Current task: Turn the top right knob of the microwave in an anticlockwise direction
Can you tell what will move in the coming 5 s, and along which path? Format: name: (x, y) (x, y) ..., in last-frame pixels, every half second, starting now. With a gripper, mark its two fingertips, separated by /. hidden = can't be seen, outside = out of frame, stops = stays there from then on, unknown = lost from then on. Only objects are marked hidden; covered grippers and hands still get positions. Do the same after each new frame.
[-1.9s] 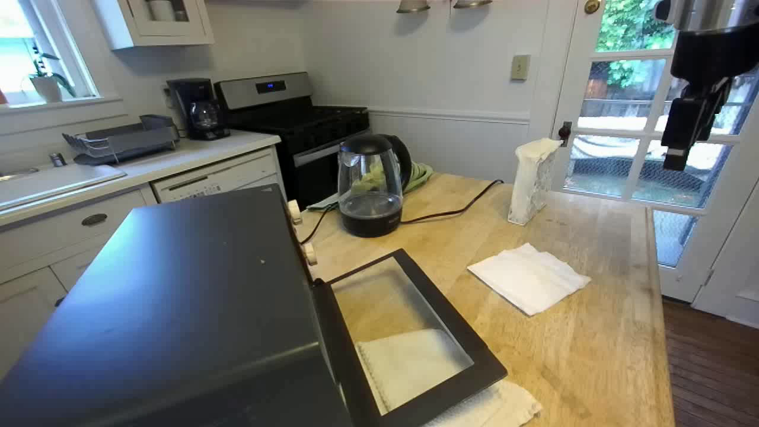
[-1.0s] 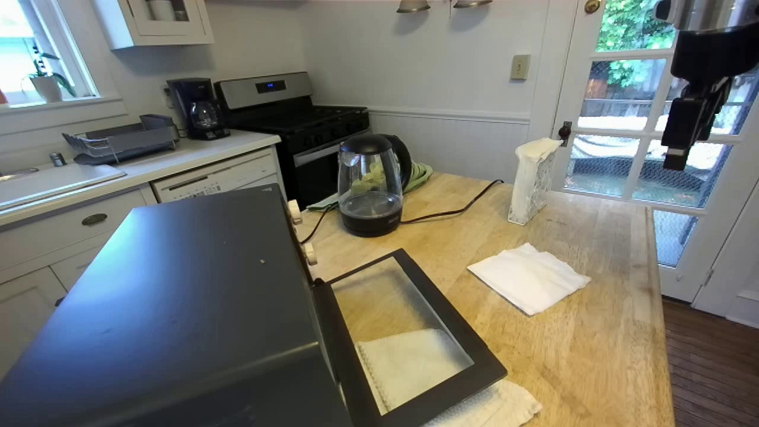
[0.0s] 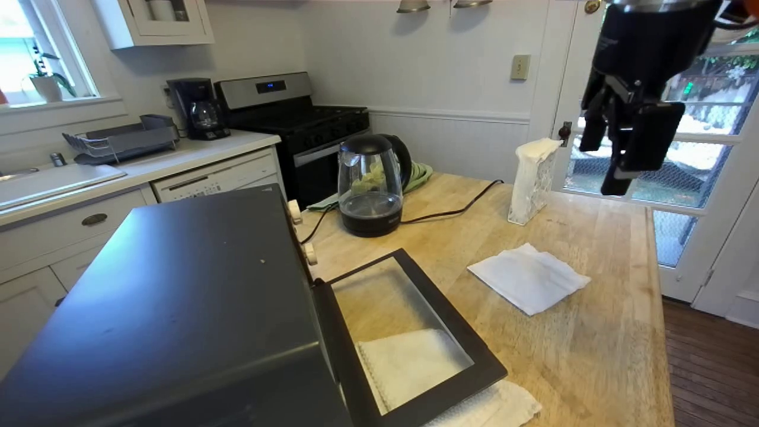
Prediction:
gripper: (588, 149)/(609, 190) (477, 137)/(509, 171) (389, 163)/(416, 184) (375, 167)/(399, 186) (360, 178)/(382, 196) (318, 198)/(337, 216) (306, 192)/(322, 212) (299, 199)/(314, 219) (297, 207)/(311, 226) (294, 203)/(309, 221) (296, 201)/(309, 216)

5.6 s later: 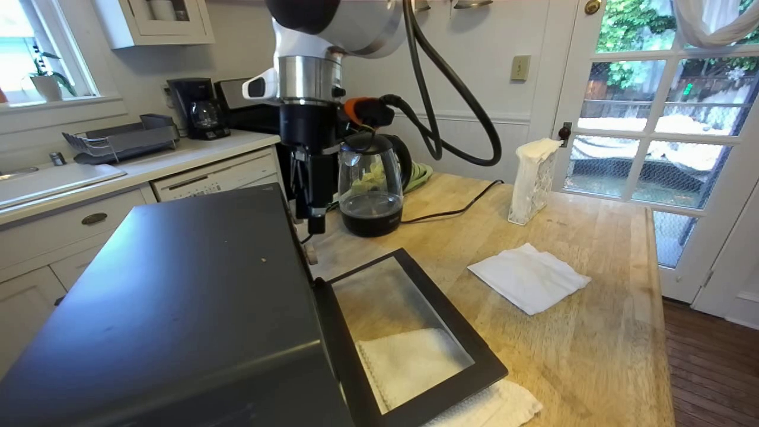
gripper: (305, 218)/(317, 233) (296, 196)/(304, 211) (309, 178)/(316, 195) (302, 196)/(308, 217) (295, 197)/(301, 219) (295, 207)/(301, 228) (300, 211)/(307, 232) (294, 200)/(300, 221) (295, 201)/(302, 220) (303, 217)/(310, 234) (303, 222)/(310, 240)

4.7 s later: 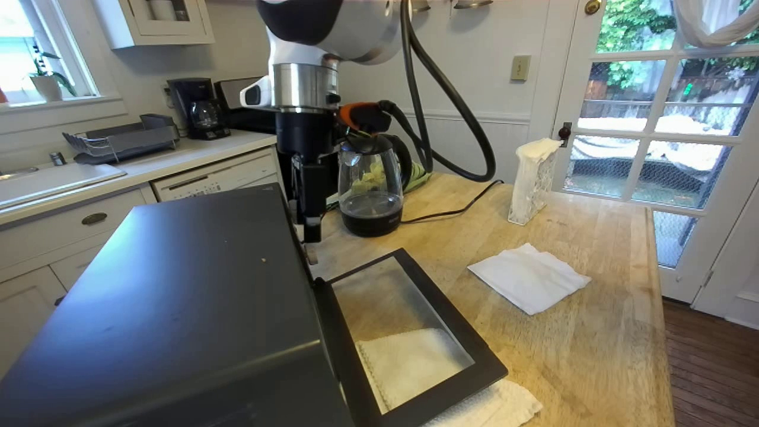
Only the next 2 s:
gripper: (306, 224)/(313, 241) (303, 214)/(309, 231) (337, 170)/(337, 184) (393, 135)/(381, 147) (438, 123)/(415, 135)

